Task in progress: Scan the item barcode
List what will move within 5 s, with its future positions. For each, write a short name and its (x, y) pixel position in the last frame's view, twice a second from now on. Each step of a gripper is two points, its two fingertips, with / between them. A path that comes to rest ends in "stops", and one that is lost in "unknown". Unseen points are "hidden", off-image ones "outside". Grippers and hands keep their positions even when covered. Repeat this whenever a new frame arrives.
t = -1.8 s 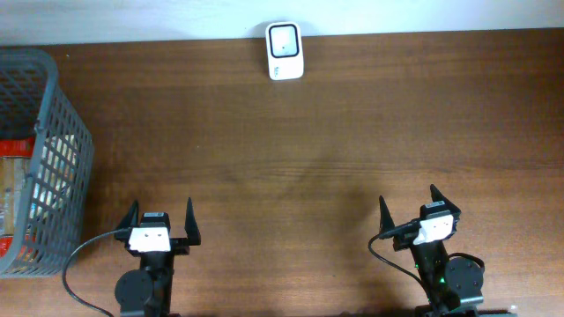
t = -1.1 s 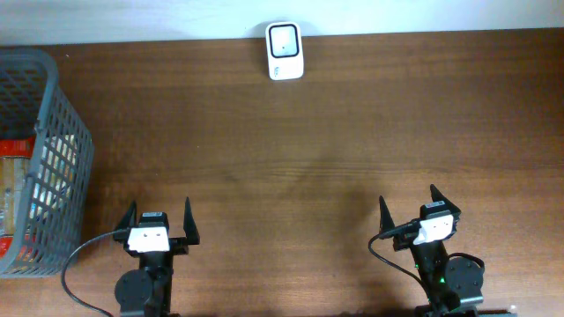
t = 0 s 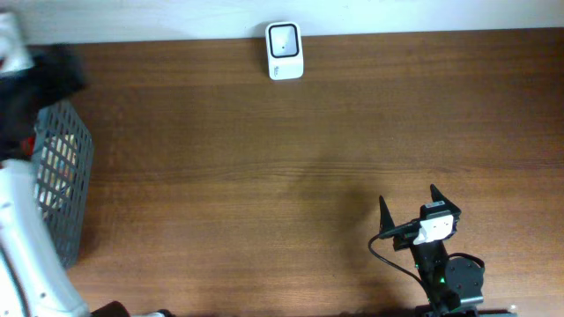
pale yellow snack bag: (53, 176) (53, 176) (54, 175) (113, 145) (211, 97) (289, 150) (301, 157) (314, 164) (326, 171) stops
robot's left gripper: (13, 80)/(64, 55) outside/(23, 148) (41, 193)/(55, 182) outside (194, 114)/(196, 114) (271, 150)/(272, 152) (239, 76)/(276, 100) outside outside/(25, 170) outside/(34, 185) (13, 191)/(23, 187)

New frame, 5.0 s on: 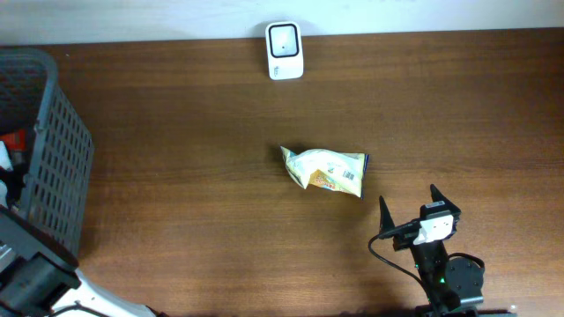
pale yellow snack bag: (326, 171) (326, 171) (326, 171) (340, 171) stops
spaghetti pack with orange ends: (12, 190) (11, 114) (164, 90) (277, 173) stops
white tube with gold cap: hidden hidden (6, 208) (6, 208) hidden hidden (5, 205) (41, 194) (133, 176) (226, 158) (245, 169)
robot's left gripper: (13, 191)/(23, 187) outside (165, 88)/(174, 87) (262, 163)/(298, 158) outside/(27, 76) outside/(36, 160) outside/(25, 199) (5, 196)/(7, 195) outside (227, 148)/(227, 148) (193, 93)/(235, 91)

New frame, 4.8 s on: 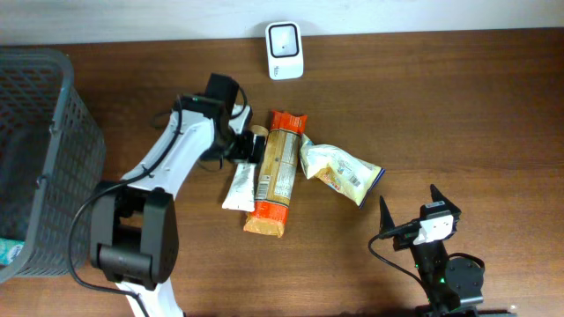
small teal packet: (8, 253) hidden (11, 251) hidden hidden (213, 131) (214, 144) (215, 157) (215, 165) stops
robot's left gripper: (224, 159)/(261, 161) outside/(13, 68) outside/(7, 202) (11, 255)/(11, 255) outside (208, 138)/(210, 138) (189, 144)/(227, 148) (130, 97)/(182, 101) stops
robot's right gripper: (383, 197)/(428, 186) (383, 197)/(428, 186) (383, 197)/(428, 186) (383, 197)/(428, 186) (383, 197)/(428, 186) (383, 197)/(428, 186) (383, 197)/(428, 186) (384, 196)/(431, 186) (364, 195)/(405, 171) (325, 193)/(337, 187) (382, 143)/(407, 148)

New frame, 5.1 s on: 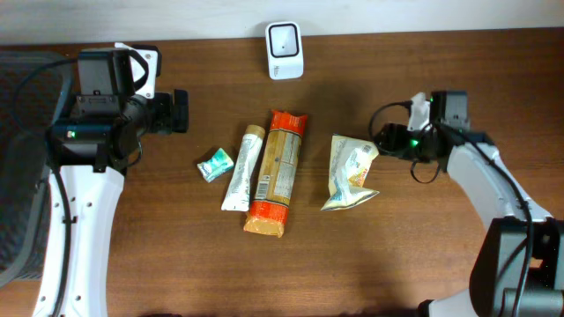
pale yellow snack bag: (350, 172) (353, 169) (359, 165) (359, 160) (357, 156) (354, 151) (343, 138) (341, 146) (342, 147) (343, 141) (344, 134)
robot's right gripper: (371, 140)/(395, 144) (321, 207)/(337, 196) (388, 152)/(424, 160) (370, 166)/(371, 166) (362, 180)/(393, 191) (361, 156)/(390, 162) (361, 148)/(376, 148) (368, 175)/(389, 182) (368, 137)/(399, 135) (347, 148)/(370, 146) (355, 133)/(355, 133)

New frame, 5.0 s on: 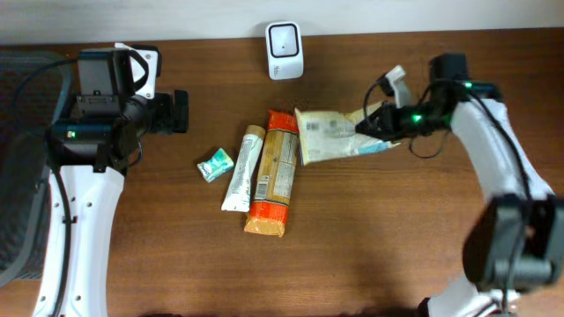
pale yellow snack bag: (344, 134) (331, 100) (309, 23) (301, 23) (316, 56) (362, 107) (407, 158) (426, 179) stops
spaghetti pack with orange ends: (277, 173) (277, 173) (277, 173) (277, 173) (277, 173) (277, 173) (277, 173) (277, 173) (268, 172) (330, 153) (318, 166)
robot's right gripper: (358, 127)/(358, 127) (360, 118)/(360, 118) outside (319, 17)/(319, 16) (303, 46)/(303, 46) (382, 37)/(382, 37) (436, 142)/(474, 160) (280, 140)/(308, 139) (274, 172)/(279, 173) (329, 155)/(329, 155) (305, 176)/(332, 158)

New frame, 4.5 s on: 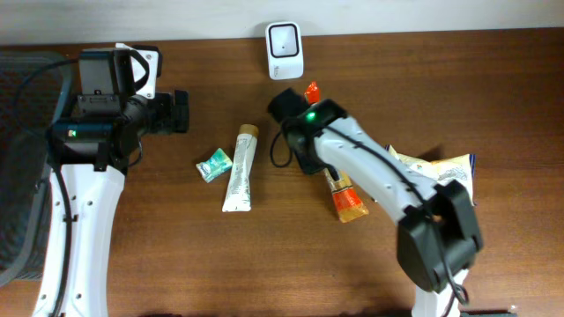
spaghetti pack with orange ends: (330, 153) (318, 166) (312, 174) (313, 172) (311, 168) (307, 167) (302, 171) (302, 161) (303, 117) (304, 76) (264, 10)
robot's right gripper: (329, 155)/(329, 155) (305, 176)/(332, 158) (295, 182)/(313, 161) (291, 170)/(292, 170) (294, 172)/(313, 164) (301, 160)/(302, 160) (300, 172)/(311, 169) (303, 176)/(306, 175) (303, 111)/(303, 112) (310, 109)/(311, 109) (284, 26)/(285, 23)

